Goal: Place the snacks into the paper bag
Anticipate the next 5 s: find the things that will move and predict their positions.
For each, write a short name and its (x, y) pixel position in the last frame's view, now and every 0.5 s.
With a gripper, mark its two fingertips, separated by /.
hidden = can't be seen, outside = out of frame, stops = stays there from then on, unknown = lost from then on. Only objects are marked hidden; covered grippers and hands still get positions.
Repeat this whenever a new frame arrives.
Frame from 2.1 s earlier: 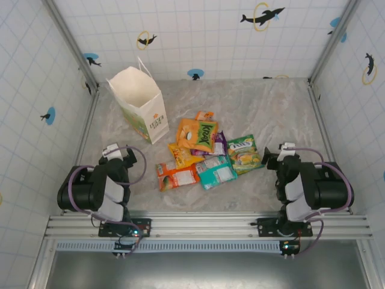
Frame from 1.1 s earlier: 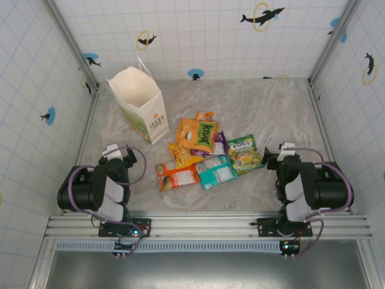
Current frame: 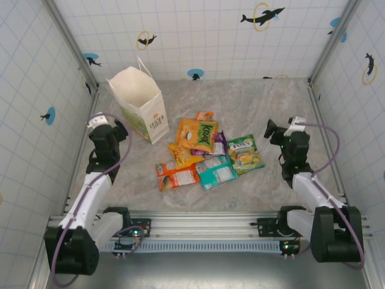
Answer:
white paper bag: (140, 105) (140, 105) (140, 105) (141, 105) (143, 111) (142, 118) (141, 125) stops
robot's left gripper: (99, 128)/(117, 120) (112, 108)/(126, 99) (121, 104)/(133, 94) (127, 104)/(131, 101) (125, 103)/(125, 103) (122, 106)/(122, 106) (122, 119)/(122, 119) (122, 120)/(122, 120) (112, 117)/(123, 116) (112, 124)/(128, 122) (109, 124)/(124, 121)
robot's right gripper: (269, 120)/(290, 125) (224, 122)/(244, 121) (216, 127)/(236, 126) (216, 128)/(236, 127) (217, 131)/(237, 130) (218, 133)/(238, 133) (216, 135)/(235, 134) (217, 139)/(228, 142) (209, 129)/(218, 133) (207, 127)/(213, 131) (206, 128)/(212, 132)

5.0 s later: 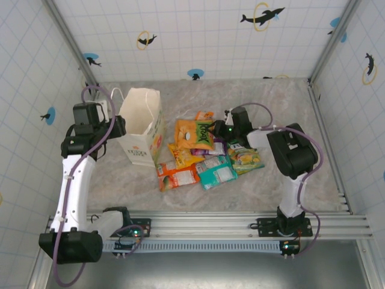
large orange snack bag: (194, 134) (198, 123) (202, 113) (191, 86) (160, 66) (136, 76) (139, 93) (138, 105) (140, 116) (143, 121) (143, 121)
robot's right gripper: (206, 128)/(212, 132) (208, 128)/(208, 128) (210, 112)/(210, 112) (200, 79)/(200, 79) (165, 48)/(165, 48) (139, 70)/(139, 70) (139, 86)/(139, 86) (141, 96)/(141, 96) (139, 94)/(146, 95) (166, 105)/(174, 105) (221, 136)/(228, 138)

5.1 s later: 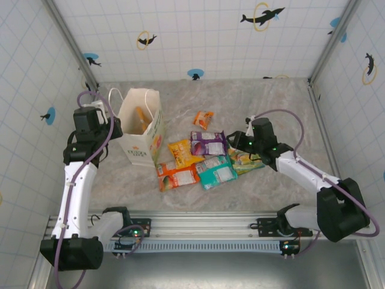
purple snack bag: (208, 143) (208, 143) (208, 143) (208, 143) (217, 133) (216, 125) (193, 134) (174, 142) (167, 138) (164, 132) (140, 103)
robot's left gripper: (111, 123)/(119, 120) (111, 123)/(119, 121) (111, 123)/(120, 121) (112, 123)/(120, 121) (105, 120)/(118, 117) (109, 115)/(123, 116) (137, 122)/(149, 134) (151, 132)/(159, 145) (162, 138)/(166, 147) (158, 134)/(160, 137) (131, 99)/(135, 101)
robot's right gripper: (226, 137)/(233, 140) (223, 145)/(229, 148) (219, 139)/(224, 142) (221, 139)/(221, 140) (223, 124)/(223, 124) (219, 119)/(219, 119) (200, 130)/(200, 130) (183, 137)/(183, 137) (172, 134)/(172, 134) (176, 129)/(182, 116) (192, 125)/(201, 114)

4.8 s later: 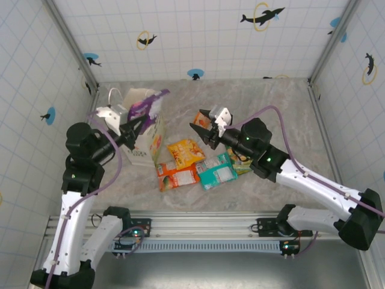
large orange snack bag: hidden (143, 121) (143, 121) (148, 119) (151, 118) stops
purple snack bag: (147, 111) (130, 91) (129, 94) (142, 116) (149, 125) stops
green snack bag: (244, 155) (244, 155) (244, 155) (244, 155) (244, 155) (244, 155) (244, 155) (241, 153) (239, 151) (247, 136) (233, 129)
robot's left gripper: (143, 114)/(146, 116) (117, 85)/(121, 86) (123, 94)/(128, 94) (124, 96)/(134, 96) (125, 105)/(138, 105) (151, 136)/(160, 141) (150, 138)/(160, 143) (140, 129)/(153, 134) (138, 127)/(151, 132) (138, 122)/(151, 128) (149, 119)/(160, 130)
robot's right gripper: (191, 124)/(200, 112) (193, 124)/(202, 114) (192, 126)/(202, 116) (192, 127)/(202, 118) (204, 129)/(214, 123) (242, 151)/(251, 154) (253, 164)/(260, 171) (251, 159)/(255, 165) (253, 157)/(254, 159) (256, 138)/(256, 138) (244, 129)/(244, 129)

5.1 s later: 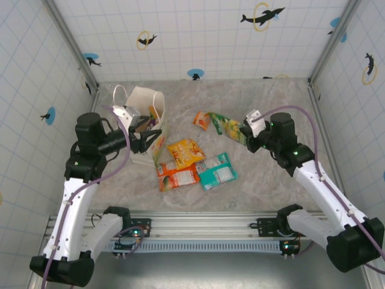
green snack bag: (229, 128) (214, 135) (200, 142) (188, 148) (189, 149) (190, 129) (168, 86) (148, 72) (138, 91) (139, 123) (139, 123)
robot's left gripper: (150, 119)/(161, 131) (168, 123)/(176, 139) (181, 136)/(187, 152) (185, 142)/(189, 152) (188, 144)/(189, 147) (181, 130)/(182, 132) (160, 93)/(162, 94) (140, 79)/(142, 80) (126, 81)/(128, 81) (128, 86)/(138, 87) (135, 98)/(152, 102)
robot's right gripper: (240, 129)/(240, 129) (213, 135)/(213, 135) (200, 141)/(200, 141) (199, 141)/(199, 141) (200, 138)/(201, 138) (213, 134)/(222, 124) (216, 139)/(225, 131) (214, 142)/(223, 135) (213, 143)/(221, 137) (214, 145)/(223, 139) (225, 149)/(234, 148)

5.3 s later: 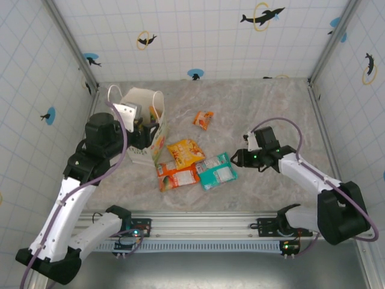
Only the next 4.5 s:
teal snack bag: (215, 172) (215, 172) (215, 171) (216, 169) (220, 163) (222, 158) (216, 156) (205, 152) (200, 153) (198, 154)
robot's left gripper: (143, 119)/(158, 125) (152, 142)/(164, 147) (154, 142)/(167, 148) (155, 142)/(167, 147) (156, 141)/(168, 147) (163, 140)/(174, 148) (170, 140)/(178, 149) (183, 150)/(188, 162) (186, 152)/(189, 164) (180, 143)/(186, 159)
robot's right gripper: (231, 160)/(240, 161) (226, 170)/(234, 171) (223, 170)/(228, 171) (225, 169)/(227, 169) (231, 160)/(232, 159) (231, 157)/(231, 157) (223, 153)/(223, 153) (214, 151)/(214, 151) (208, 151)/(208, 151) (208, 152)/(208, 152)

